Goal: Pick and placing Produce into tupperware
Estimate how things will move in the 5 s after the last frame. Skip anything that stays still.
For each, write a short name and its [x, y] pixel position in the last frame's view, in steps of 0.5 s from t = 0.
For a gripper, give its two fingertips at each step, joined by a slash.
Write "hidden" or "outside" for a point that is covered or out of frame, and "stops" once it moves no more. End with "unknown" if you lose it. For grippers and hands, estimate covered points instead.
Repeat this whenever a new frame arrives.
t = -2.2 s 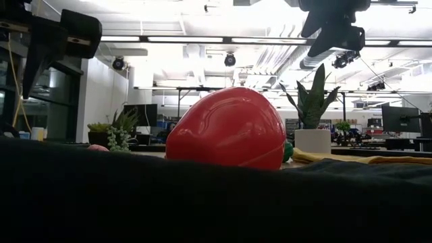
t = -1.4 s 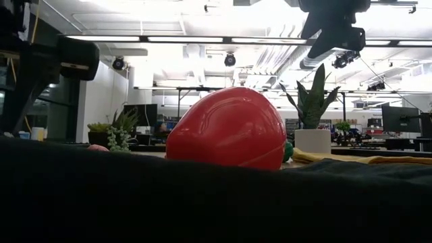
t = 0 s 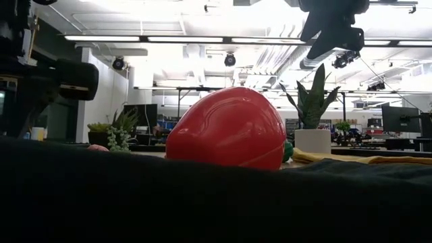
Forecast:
tan toy potato: hidden hidden hidden hidden hidden hidden [5, 133] [21, 94] [59, 53] [119, 34] [178, 31]
robot's left gripper: [8, 160]/outside [20, 160]/outside [14, 160]/outside [19, 160]/outside [17, 168]/outside [15, 168]/outside [29, 147]/outside [54, 104]/outside [91, 64]/[36, 54] [150, 43]/[121, 32] [197, 33]/[189, 23]
robot's right gripper: [303, 43]/[309, 58] [303, 43]/[309, 58] [303, 43]/[309, 58] [302, 44]/[308, 59] [302, 43]/[308, 59] [303, 44]/[309, 59] [303, 44]/[309, 59] [303, 43]/[308, 58] [312, 25]/[314, 43] [324, 6]/[324, 26] [339, 2]/[336, 23]

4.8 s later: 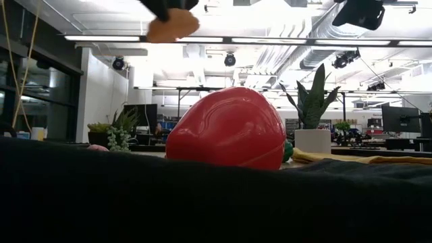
tan toy potato: [173, 26] [186, 38] [200, 51] [202, 78] hidden hidden hidden hidden hidden hidden hidden
robot's left gripper: [185, 34]/[170, 23] [203, 38]/[200, 31] [201, 53]/[201, 49] [203, 79]/[203, 76] [209, 110]/[209, 108] [214, 112]/[215, 109] [216, 83]/[217, 79] [212, 55]/[212, 51] [197, 42]/[197, 42] [192, 12]/[191, 12] outside
robot's right gripper: [336, 4]/[335, 25] [336, 2]/[334, 22] outside/[315, 14] outside/[311, 17] outside/[310, 18] [304, 3]/[311, 20] [306, 6]/[313, 23] [308, 3]/[315, 20] outside/[318, 16] outside/[320, 14] outside

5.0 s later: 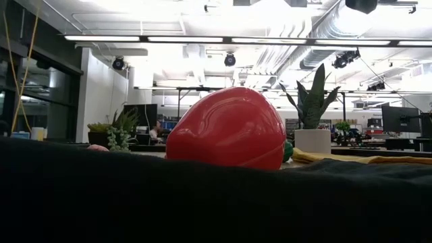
robot's left gripper: outside outside outside [57, 7]/[57, 7] [35, 64]/[30, 59] [51, 98]/[35, 83] [71, 121]/[54, 111] [91, 138]/[74, 131] [102, 141]/[83, 135] [103, 156]/[84, 152] [109, 163]/[91, 160]

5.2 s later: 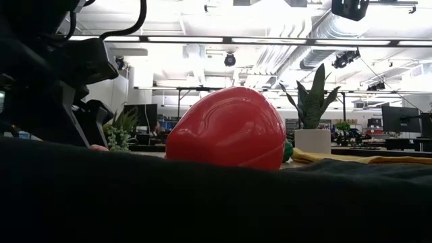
pink toy fruit: [97, 153] [97, 153] [97, 153] [97, 153] [109, 102] [120, 51] [157, 37] [180, 46] [185, 59] [189, 67] [195, 77]
robot's left gripper: [111, 162]/[94, 160] [111, 165]/[94, 163] [111, 168]/[93, 167] [107, 169]/[96, 168] [104, 143]/[91, 136] [131, 71]/[116, 59] [172, 46]/[169, 38] [186, 54]/[185, 49] [187, 67]/[187, 63] [189, 73]/[190, 70] [198, 81]/[198, 79]
robot's right gripper: outside outside outside outside outside outside outside outside outside [287, 13]/[287, 13] [277, 12]/[277, 13]

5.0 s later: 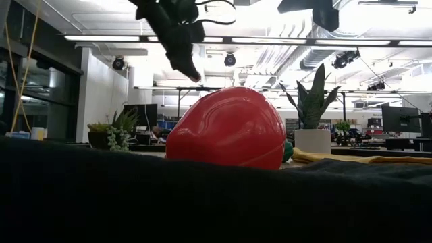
robot's left gripper: [197, 80]/[197, 78] [206, 98]/[206, 96] [204, 121]/[205, 120] [203, 122]/[204, 121] [200, 123]/[201, 121] [203, 94]/[203, 93] [206, 53]/[206, 53] [195, 21]/[195, 21] [178, 16]/[178, 16] [153, 7]/[153, 7] outside
robot's right gripper: [277, 12]/[278, 13] [275, 17]/[275, 17] [275, 17]/[276, 17] [276, 18]/[276, 18] [276, 18]/[276, 18] [277, 18]/[277, 18] [283, 14]/[283, 15] [287, 17]/[287, 17] [292, 10]/[292, 10] outside outside

